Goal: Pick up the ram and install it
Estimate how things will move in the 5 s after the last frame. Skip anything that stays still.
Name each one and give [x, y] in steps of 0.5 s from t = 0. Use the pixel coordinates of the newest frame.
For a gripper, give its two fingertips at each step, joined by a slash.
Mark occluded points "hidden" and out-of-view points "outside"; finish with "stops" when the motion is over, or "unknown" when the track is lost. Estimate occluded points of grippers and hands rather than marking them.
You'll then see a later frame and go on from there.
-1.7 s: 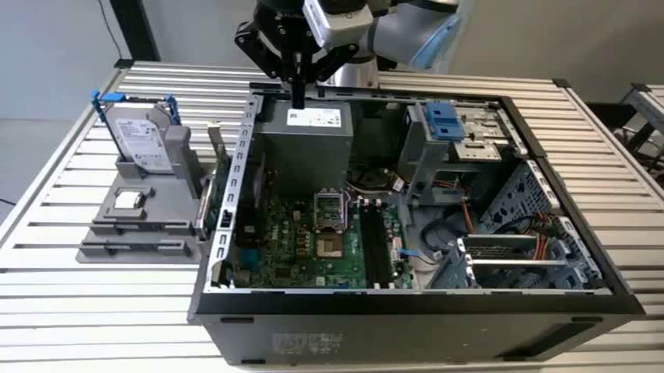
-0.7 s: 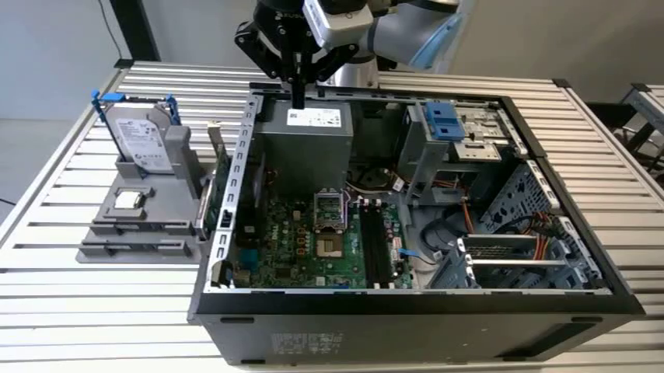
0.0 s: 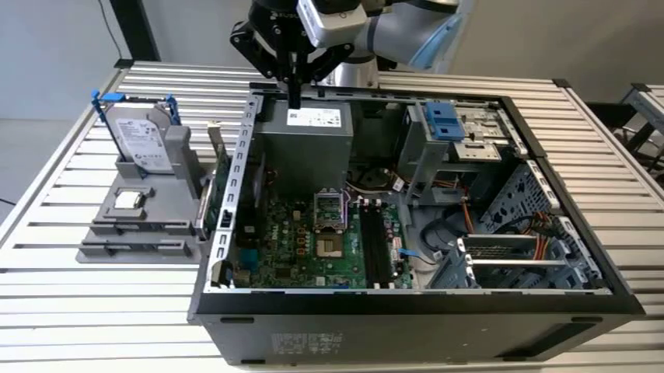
gripper: [296, 105]/[296, 105] [288, 104]/[288, 104] [278, 104]/[278, 104] [267, 104]/[267, 104] [259, 103]/[259, 103] [251, 103]/[251, 103] [240, 103]/[240, 103] [228, 102]/[228, 102] [216, 102]/[216, 102] [203, 102]/[203, 102] [189, 101]/[189, 101]

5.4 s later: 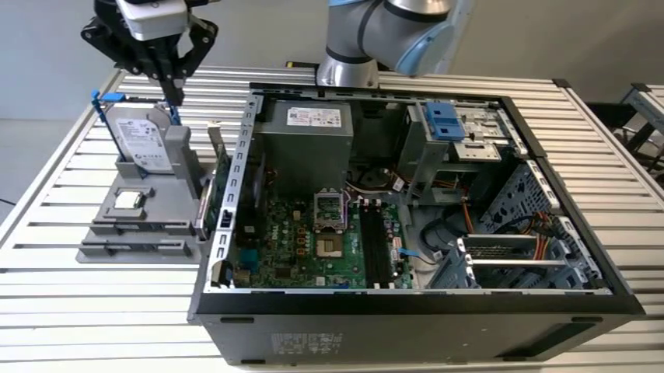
gripper: [178, 101]/[178, 101] [163, 100]/[163, 100] [149, 100]/[149, 100] [134, 99]/[134, 99] [121, 99]/[121, 99] [108, 99]/[108, 99] [101, 98]/[101, 98] [101, 99]/[101, 99] [97, 105]/[97, 105] [91, 114]/[91, 114] [85, 124]/[85, 124]

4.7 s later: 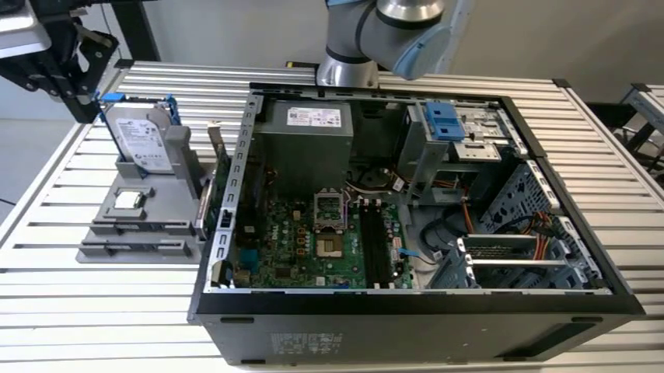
gripper: [89, 118]/[89, 118] [82, 128]/[82, 128] [77, 136]/[77, 136] stops

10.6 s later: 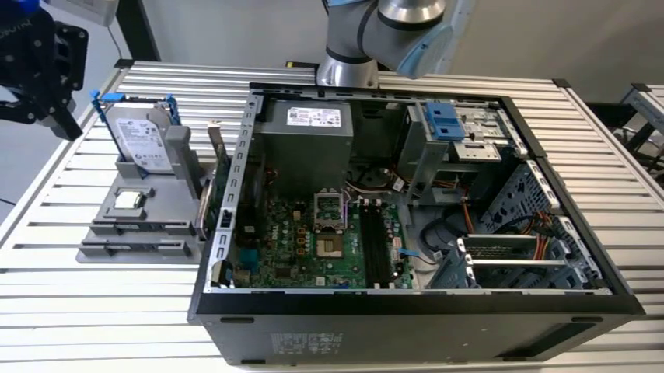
gripper: [70, 134]/[70, 134] [69, 134]/[69, 134] [68, 135]/[68, 135] [67, 135]/[67, 135] [68, 135]/[68, 135] [70, 136]/[70, 136] [70, 136]/[70, 136] [71, 136]/[71, 136] [71, 136]/[71, 136] [79, 99]/[47, 157] [79, 99]/[47, 157]

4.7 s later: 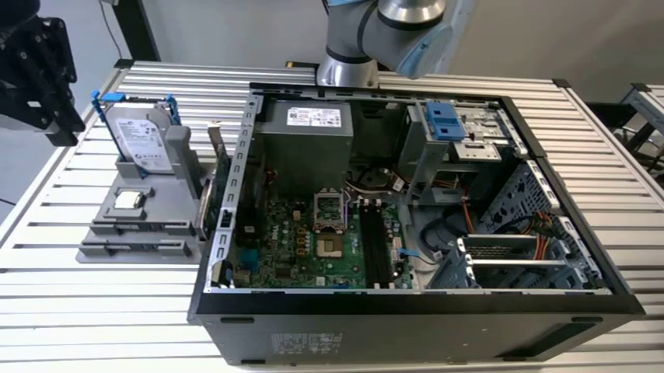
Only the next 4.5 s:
gripper: [79, 99]/[47, 157] [79, 99]/[47, 157] [79, 99]/[47, 157] [80, 100]/[48, 158] [82, 102]/[51, 160] [87, 106]/[58, 163] [93, 109]/[65, 165] [93, 109]/[65, 165] [94, 112]/[66, 168] [97, 118]/[69, 173]

